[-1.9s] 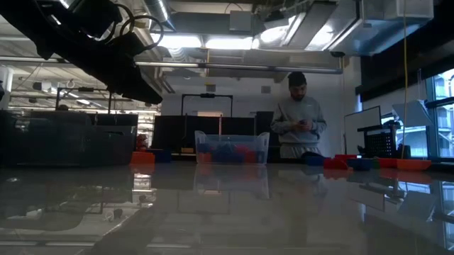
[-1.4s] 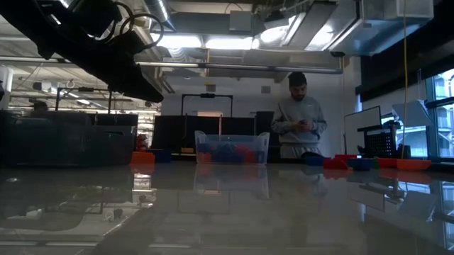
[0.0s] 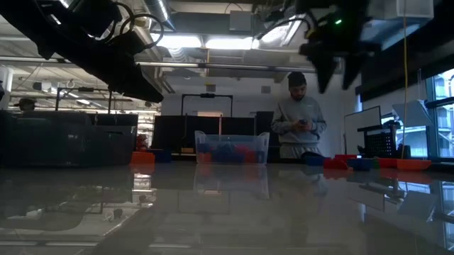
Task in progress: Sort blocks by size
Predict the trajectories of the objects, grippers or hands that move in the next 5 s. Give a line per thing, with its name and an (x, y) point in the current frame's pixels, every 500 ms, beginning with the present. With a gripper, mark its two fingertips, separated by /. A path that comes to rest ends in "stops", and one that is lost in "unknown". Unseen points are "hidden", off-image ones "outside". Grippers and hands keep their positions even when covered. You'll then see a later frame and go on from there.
blue block: (316, 161) (316, 161) (316, 161) (316, 161) (312, 161) (303, 162) (297, 162) (296, 163) (295, 163) (297, 158) (316, 121)
robot's right gripper: (323, 93)/(344, 89) (294, 111)/(314, 110) (297, 149)/(315, 147) (298, 163)/(316, 159) (295, 163)/(312, 159) (285, 163)/(301, 160) (278, 141)/(291, 139) (281, 129)/(283, 126) (301, 163)/(288, 154) (300, 169)/(295, 166) (310, 127)/(306, 126)

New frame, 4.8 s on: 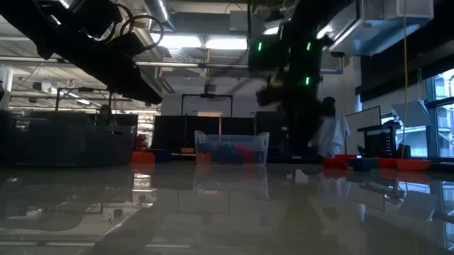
blue block: (299, 152) (342, 75) hidden hidden hidden hidden hidden hidden hidden hidden hidden
robot's right gripper: (299, 154)/(296, 151) (345, 77)/(342, 81) outside outside outside (382, 83)/(400, 79) (328, 108)/(345, 101) (326, 130)/(342, 125) (313, 148)/(330, 146) (326, 141)/(332, 140) (335, 145)/(350, 141)

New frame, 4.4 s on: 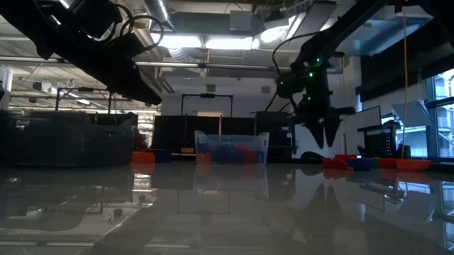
red block: (345, 159) (345, 159) (345, 159) (337, 159) (326, 159) (326, 159) (327, 160) (333, 160) (335, 160) stops
robot's right gripper: (323, 148)/(331, 146) (336, 142)/(348, 139) (330, 156)/(347, 153) (320, 156)/(337, 155) (292, 146)/(306, 148) (324, 152)/(322, 146) (324, 160)/(322, 155) (321, 158)/(320, 157) (320, 140)/(320, 139) (332, 153)/(346, 146) (335, 166)/(349, 157)

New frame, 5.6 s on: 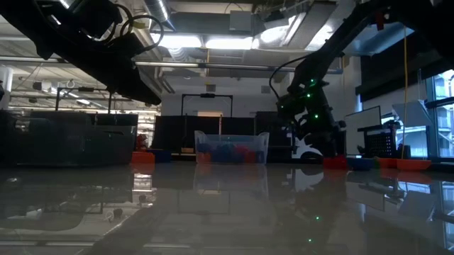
red block: (339, 161) (345, 162) (350, 162) (355, 162) (368, 163) (370, 163) (366, 163) (368, 164) (374, 130) hidden hidden
blue block: (360, 164) (360, 164) (360, 163) (360, 161) (385, 165) (393, 166) stops
orange block: (387, 163) (387, 163) (387, 163) (387, 163) (370, 164) stops
green block: (370, 163) (382, 164) (382, 164) (382, 164) hidden hidden hidden hidden (382, 164) stops
robot's right gripper: (336, 166)/(344, 158) (339, 165)/(344, 160) (338, 140)/(344, 136) (345, 138)/(358, 130) (353, 154)/(371, 148) (363, 170)/(385, 167) (357, 168)/(377, 166) (369, 167)/(376, 165) (384, 129)/(391, 128) outside outside

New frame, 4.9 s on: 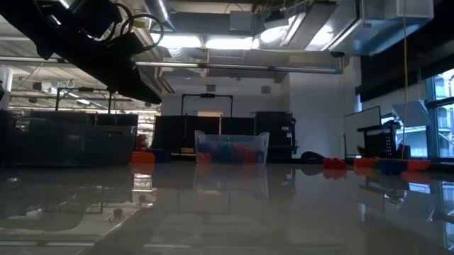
orange block: (367, 163) (367, 163) (367, 163) (367, 163) (367, 163) (366, 163) (364, 163) (363, 163) (361, 163) (359, 163) (355, 163)
robot's right gripper: outside outside (375, 53)/(395, 73) (318, 102)/(336, 101) (310, 150)/(329, 147) (331, 139)/(348, 133) (360, 151)/(376, 142) (361, 159)/(377, 149) (338, 152)/(353, 145) (354, 150)/(369, 141) (349, 157)/(363, 148)

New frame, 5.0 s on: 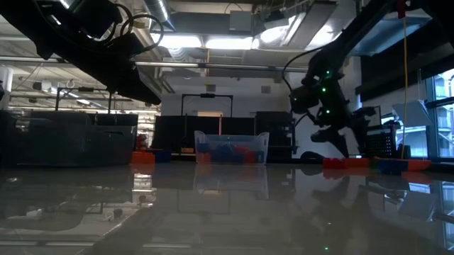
orange block: (355, 163) (343, 163) (318, 163) (318, 163) (318, 163) (299, 163) (292, 163) (288, 163) (286, 162) (295, 157) (307, 149)
robot's right gripper: (349, 157)/(363, 148) (341, 158)/(354, 149) (306, 160)/(321, 155) (319, 143)/(322, 140) (325, 153)/(320, 151) (304, 164)/(301, 160) (298, 165)/(296, 160) (296, 164)/(288, 157) (291, 165)/(280, 157) (294, 172)/(291, 170) (323, 119)/(323, 121)

